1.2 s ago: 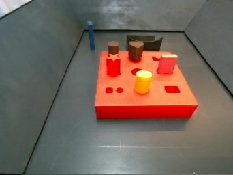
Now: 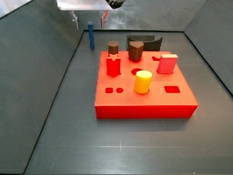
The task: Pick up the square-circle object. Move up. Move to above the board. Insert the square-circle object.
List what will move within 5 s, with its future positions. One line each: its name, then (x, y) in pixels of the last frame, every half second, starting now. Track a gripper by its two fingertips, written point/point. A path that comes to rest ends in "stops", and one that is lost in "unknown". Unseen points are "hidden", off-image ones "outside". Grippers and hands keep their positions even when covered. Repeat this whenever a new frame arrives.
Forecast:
blue square-circle peg: (91, 35) (90, 35) (88, 34) (88, 34) (86, 20) (83, 8) (80, 0) hidden hidden (92, 0) (103, 0)
gripper: (102, 29)/(81, 29) (96, 30)/(86, 30) (94, 29)/(84, 29) (94, 27)/(84, 28) (92, 15)/(82, 15) outside outside outside outside outside outside

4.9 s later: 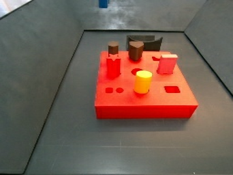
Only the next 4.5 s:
blue square-circle peg: (103, 0) (101, 0) (99, 0) (97, 0) (99, 13) (103, 33) (108, 52) (112, 65) (115, 71) (109, 75)
gripper: outside outside outside outside (106, 3)/outside (114, 46)/(114, 37) (116, 57)/(117, 47) (114, 71)/(115, 60) (122, 72)/(121, 62) (112, 77)/(113, 66)

